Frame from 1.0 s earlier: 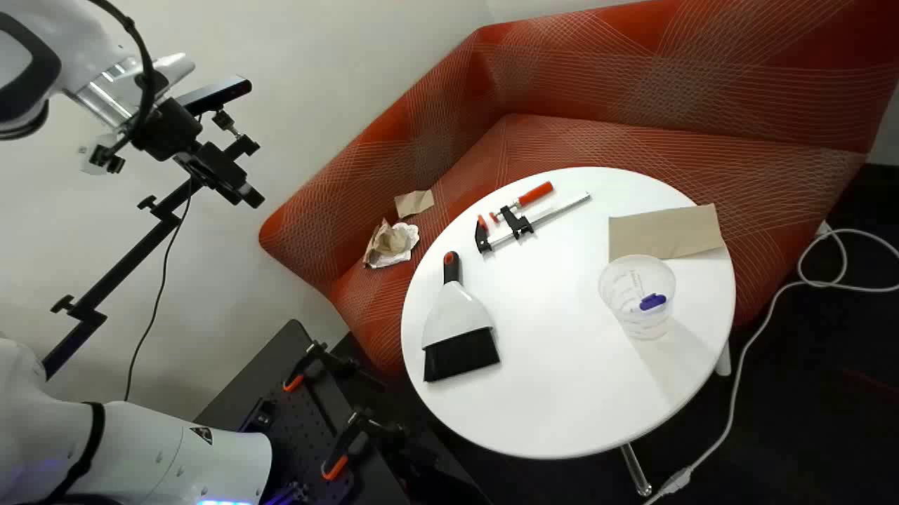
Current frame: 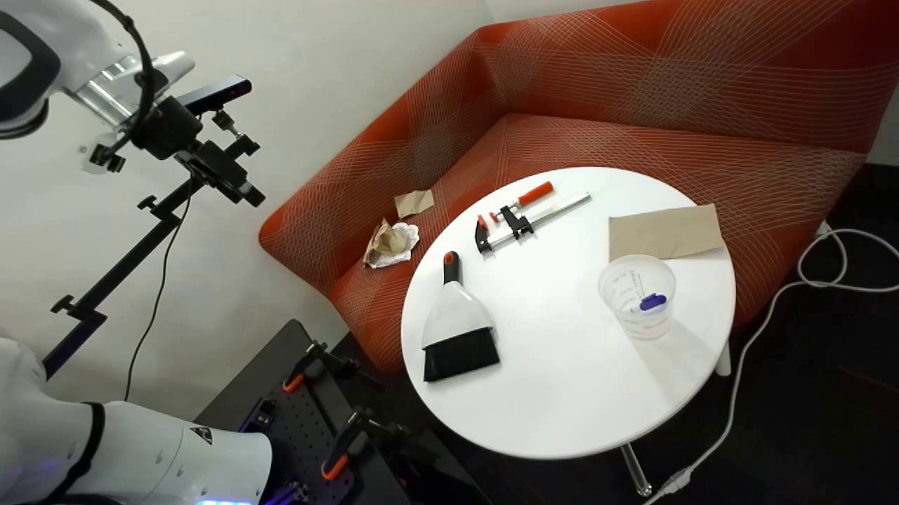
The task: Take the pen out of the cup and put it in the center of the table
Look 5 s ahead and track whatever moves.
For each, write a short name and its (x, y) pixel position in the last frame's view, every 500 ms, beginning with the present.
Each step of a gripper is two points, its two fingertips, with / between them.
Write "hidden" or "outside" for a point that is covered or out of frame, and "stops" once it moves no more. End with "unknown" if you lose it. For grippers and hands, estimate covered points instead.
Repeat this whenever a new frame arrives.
gripper: (262, 200)/(242, 198) (283, 155)/(266, 146) (349, 132)/(338, 106) (404, 150)/(401, 108) (408, 150)/(409, 105) (461, 160)/(482, 101) (507, 190)/(549, 130) (538, 228)/(589, 177) (545, 243)/(596, 193) (551, 259)/(603, 210) (580, 273)/(615, 241)

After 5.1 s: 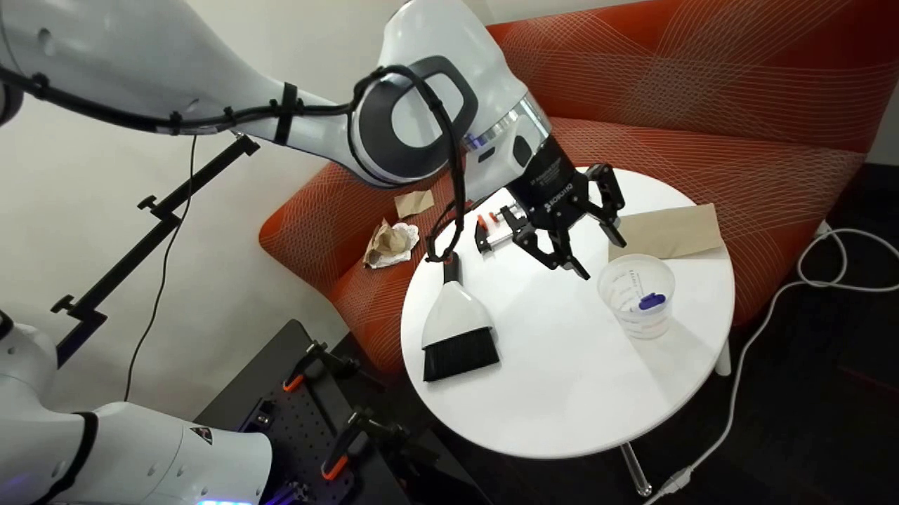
white pen with blue cap: (645, 304) (645, 304) (645, 304) (645, 303) (647, 299) (642, 286) (618, 255) (579, 216) (532, 199) (507, 206) (521, 233)
gripper: (587, 275)/(620, 244) (615, 285)/(640, 261) (631, 295)/(655, 274) (643, 305)/(665, 286) (653, 305)/(661, 298) (653, 297)/(660, 290) (628, 267)/(637, 259) (589, 231)/(596, 221) (540, 211)/(546, 202) (513, 218)/(518, 211) (526, 241)/(529, 235)

